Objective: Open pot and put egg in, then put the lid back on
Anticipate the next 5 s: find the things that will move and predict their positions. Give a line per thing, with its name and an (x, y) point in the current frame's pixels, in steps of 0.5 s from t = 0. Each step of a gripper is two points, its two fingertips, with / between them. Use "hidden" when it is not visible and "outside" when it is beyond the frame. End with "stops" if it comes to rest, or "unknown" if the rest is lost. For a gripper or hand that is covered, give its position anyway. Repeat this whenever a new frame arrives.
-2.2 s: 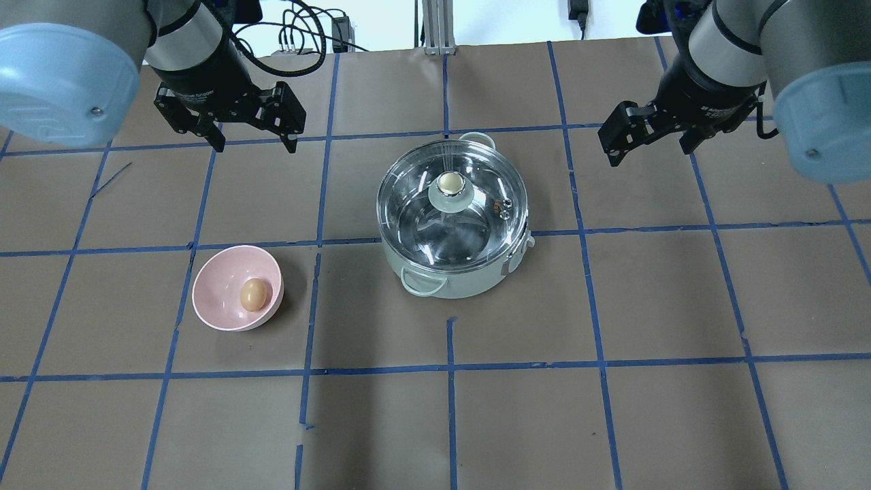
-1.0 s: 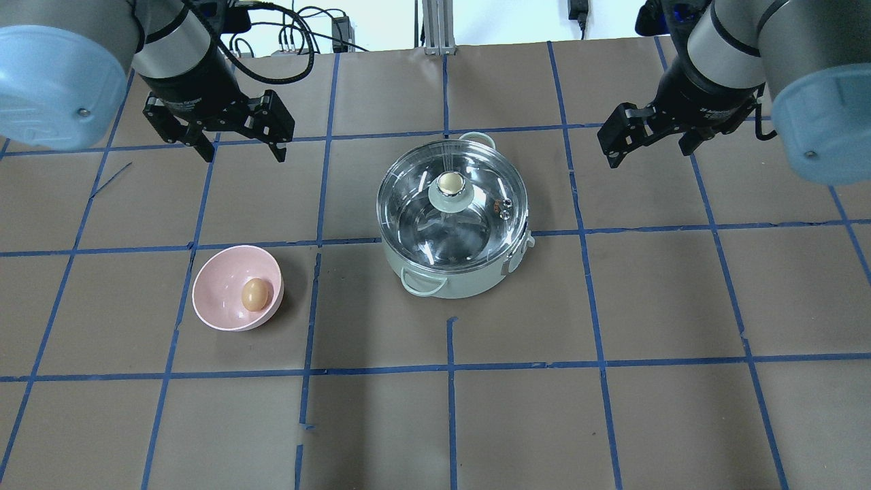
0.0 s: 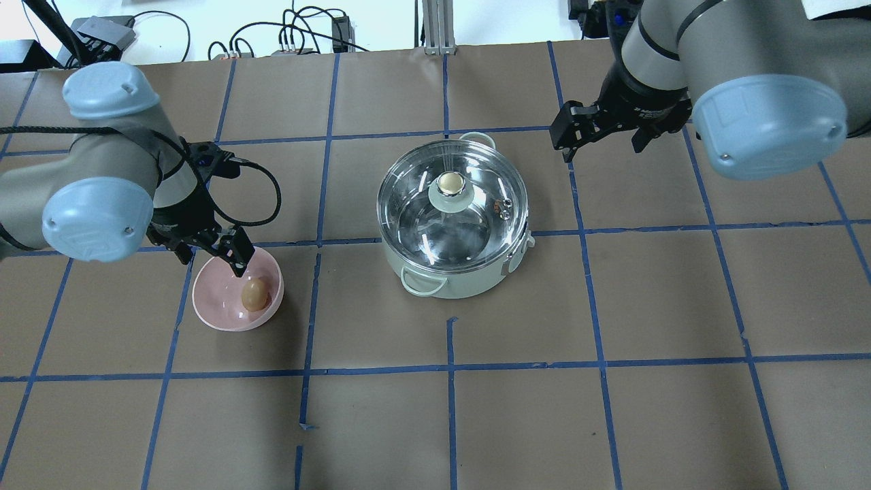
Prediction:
glass pot lid: (452, 204) (452, 204) (452, 204) (452, 204) (452, 204) (452, 204) (451, 204) (463, 200) (496, 190) (547, 180) (610, 180)
robot's left gripper: (191, 260)/(240, 271) (198, 278)/(244, 290) (216, 283)/(259, 297) (218, 286)/(261, 299) (212, 289)/(255, 304) (211, 290)/(254, 306) (213, 289)/(254, 305) (225, 280)/(265, 296) (228, 284)/(268, 299) (228, 277)/(267, 292) (229, 271)/(268, 286)
robot's right gripper: (568, 154)/(633, 146) (548, 148)/(611, 142) (499, 137)/(561, 135) (439, 137)/(497, 139) (417, 163)/(474, 165) (419, 176)/(474, 177) (424, 183)/(473, 185) (430, 181)/(467, 182) (461, 162)/(492, 162) (535, 141)/(569, 141) (614, 139)/(650, 136)

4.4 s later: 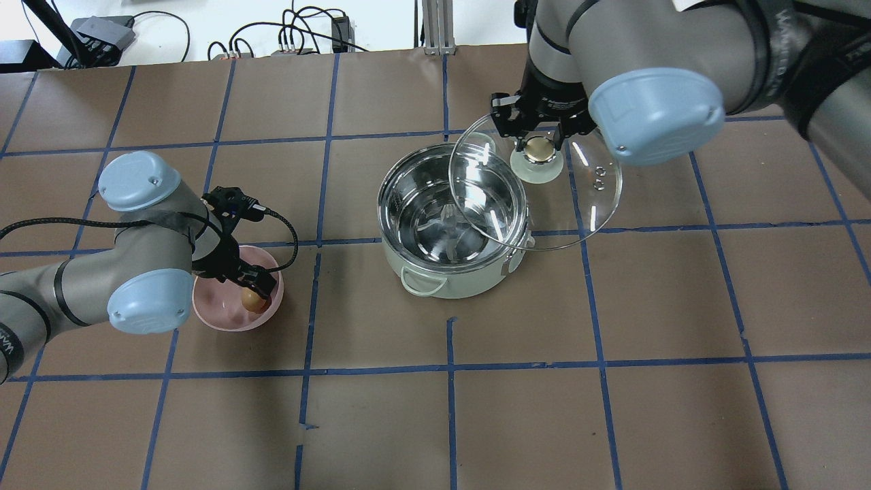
glass pot lid: (536, 180) (599, 180) (657, 181) (657, 183) (656, 184) (654, 189) (653, 192) stops
brown egg: (255, 297) (255, 297) (255, 297) (255, 297) (255, 297) (257, 296) (248, 287) (248, 289) (247, 287) (243, 281) (251, 253)
pink bowl: (238, 289) (238, 289) (238, 289) (238, 289) (238, 288) (240, 286) (248, 275) stops
robot's left gripper: (227, 278)/(267, 293) (229, 272)/(268, 287) (232, 272)/(271, 286) (236, 274)/(274, 288) (238, 275)/(276, 289) (238, 276)/(275, 289) (241, 280)/(268, 289) (244, 282)/(265, 289) (243, 282)/(264, 288) (240, 276)/(262, 283) (243, 253)/(268, 257)
robot's right gripper: (522, 144)/(555, 144) (600, 139)/(636, 136) (643, 144)/(679, 141) (643, 146)/(679, 142) (642, 147)/(678, 143) (640, 154)/(675, 150) (639, 155)/(675, 151) stops

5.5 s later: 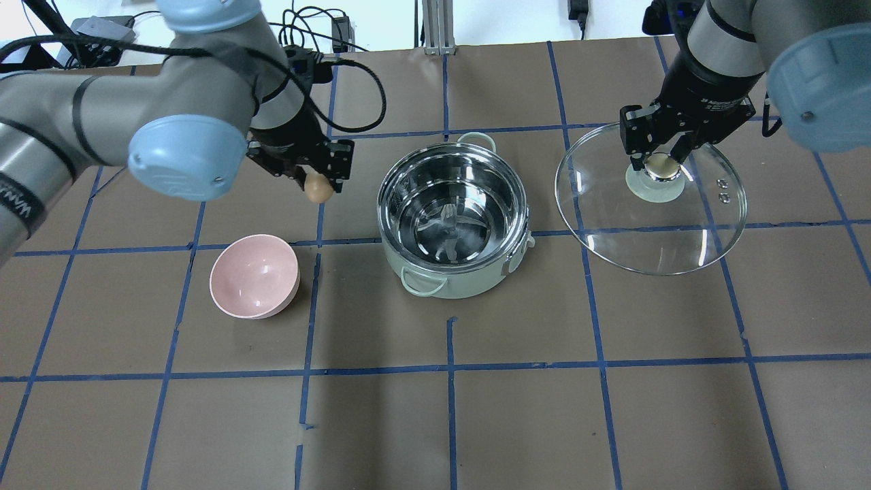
glass pot lid: (651, 199) (651, 199) (651, 200) (651, 200) (651, 200) (625, 197) (556, 195) (475, 201) (446, 214) (444, 208) (447, 205)
brown egg: (317, 188) (425, 176) (448, 204) (453, 213) (459, 223) (474, 227) (494, 231) stops
robot's left gripper: (311, 186)/(339, 187) (419, 176)/(446, 176) (436, 205)/(461, 206) (438, 218)/(463, 218) (429, 212)/(470, 212) (397, 209)/(448, 210) (275, 197)/(338, 199) (213, 184)/(282, 184) stops
robot's right gripper: (637, 163)/(673, 160) (638, 164)/(673, 160) (638, 166)/(673, 162) (639, 166)/(674, 162) (638, 166)/(673, 161) (621, 164)/(656, 161) (540, 161)/(573, 160) (461, 172)/(491, 174) (432, 184)/(461, 187) (429, 179)/(458, 182) (434, 174)/(463, 176)

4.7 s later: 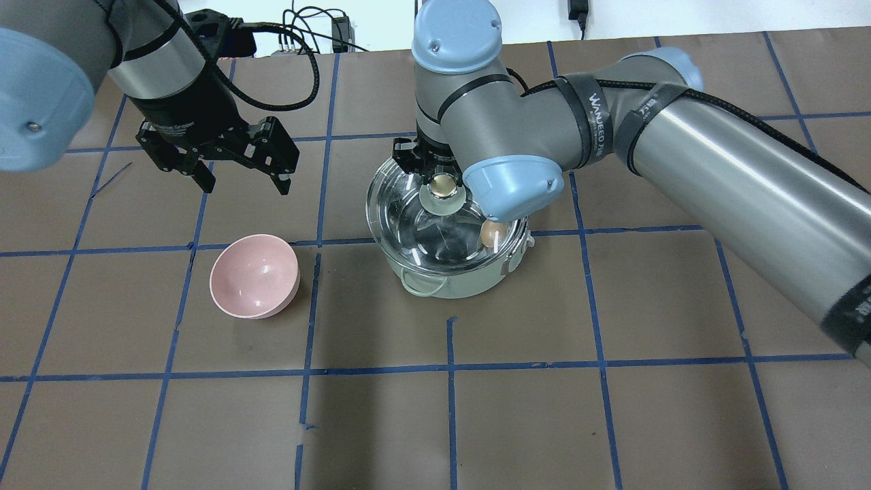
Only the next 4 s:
robot's right gripper: (430, 177)/(459, 179) (435, 175)/(464, 175) (436, 176)/(465, 176) (440, 170)/(468, 171) (434, 168)/(475, 169) (456, 135)/(514, 138) (566, 103)/(632, 105) (619, 122)/(690, 123) (612, 138)/(682, 137)

